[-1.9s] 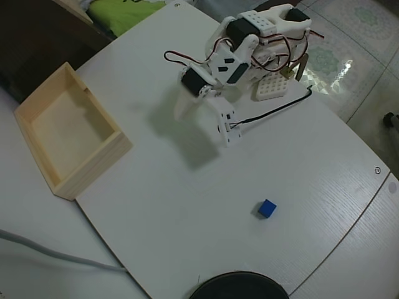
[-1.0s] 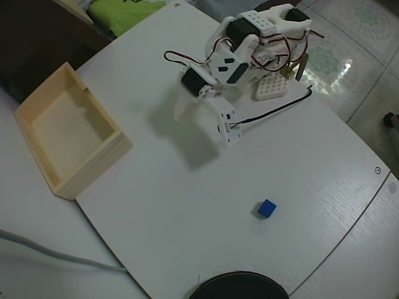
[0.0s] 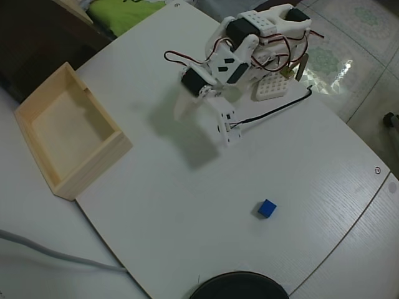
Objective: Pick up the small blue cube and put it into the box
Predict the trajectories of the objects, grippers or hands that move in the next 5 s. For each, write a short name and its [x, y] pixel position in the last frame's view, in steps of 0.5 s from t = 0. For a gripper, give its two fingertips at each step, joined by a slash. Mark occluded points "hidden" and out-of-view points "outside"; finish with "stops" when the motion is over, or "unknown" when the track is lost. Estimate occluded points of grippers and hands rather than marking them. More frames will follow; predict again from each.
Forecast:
white robot gripper: [176, 120]/[181, 120] [176, 120]/[181, 120] [168, 113]/[176, 112] [161, 87]/[171, 87] [154, 74]/[162, 77] [214, 124]/[218, 123] [247, 170]/[249, 166] [244, 200]/[246, 195] [260, 213]/[260, 203] [295, 216]/[287, 194] [289, 230]/[279, 199]

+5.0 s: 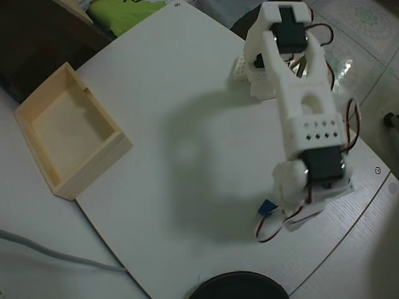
small blue cube: [267, 209] [267, 209] [267, 209] [267, 209] [267, 208] [265, 207] [263, 207] [262, 214] hidden hidden [60, 145]
white robot gripper: [289, 230]/[279, 199] [279, 232]/[271, 200] [274, 227]/[267, 198] [272, 228]/[266, 201] [269, 223]/[263, 199] [267, 217]/[263, 200] [266, 214]/[262, 201] [265, 221]/[262, 207] [229, 222]/[231, 209] [144, 188]/[148, 175] [59, 153]/[65, 141]

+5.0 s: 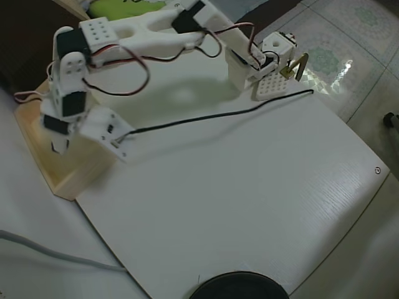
small blue cube: [60, 145] [80, 149] [93, 151] stops
white robot gripper: [59, 153]/[65, 141] [52, 147]/[67, 134] [45, 135]/[66, 122] [38, 111]/[59, 100] [38, 80]/[60, 70] [65, 53]/[85, 44] [128, 55]/[145, 50] [151, 88]/[164, 84] [162, 119]/[173, 113] [164, 136]/[175, 130] [165, 136]/[177, 131]

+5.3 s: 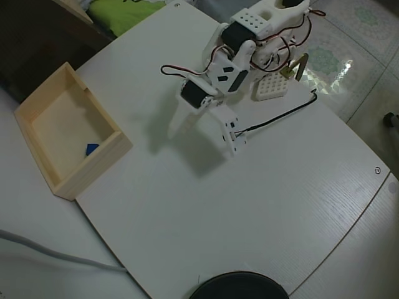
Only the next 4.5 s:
white robot gripper: [170, 138]/[180, 133] [174, 135]/[182, 132] [179, 133]/[183, 131] [180, 130]/[184, 128] stops

